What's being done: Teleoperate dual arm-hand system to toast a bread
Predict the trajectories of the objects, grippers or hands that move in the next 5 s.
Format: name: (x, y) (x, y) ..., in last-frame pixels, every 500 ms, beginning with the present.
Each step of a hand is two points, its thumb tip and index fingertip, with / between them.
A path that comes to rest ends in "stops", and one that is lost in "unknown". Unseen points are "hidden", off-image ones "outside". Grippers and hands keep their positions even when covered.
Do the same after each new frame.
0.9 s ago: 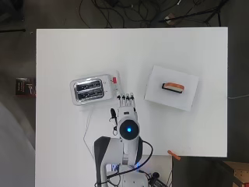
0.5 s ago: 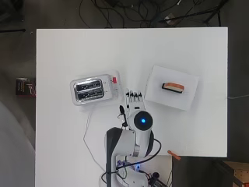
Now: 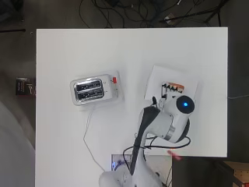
slice of bread: (174, 87) (174, 87) hidden hidden (163, 79) hidden hidden hidden hidden hidden (90, 85)
five-fingered robot hand: (154, 97)/(163, 83) (172, 86)/(176, 75) (170, 88)/(173, 79) (170, 89)/(172, 82) (146, 84)/(147, 76) (90, 86)/(88, 79) (89, 86)/(87, 78) (88, 87)/(87, 79) (88, 88)/(86, 80) (88, 89)/(86, 78) (105, 79)/(112, 66)

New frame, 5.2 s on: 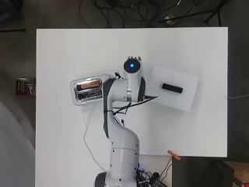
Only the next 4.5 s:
white two-slot toaster: (94, 89) (94, 89) (94, 89) (94, 89) (94, 89) (94, 89) (94, 89) (93, 89) (91, 91) (89, 92)
five-fingered robot hand: (116, 73)/(129, 58) (123, 82)/(130, 67) (120, 82)/(128, 71) (120, 82)/(128, 72) (117, 81)/(126, 70) (118, 83)/(126, 74) (121, 82)/(128, 71) (115, 82)/(124, 73) (114, 83)/(121, 74) (111, 84)/(119, 71)

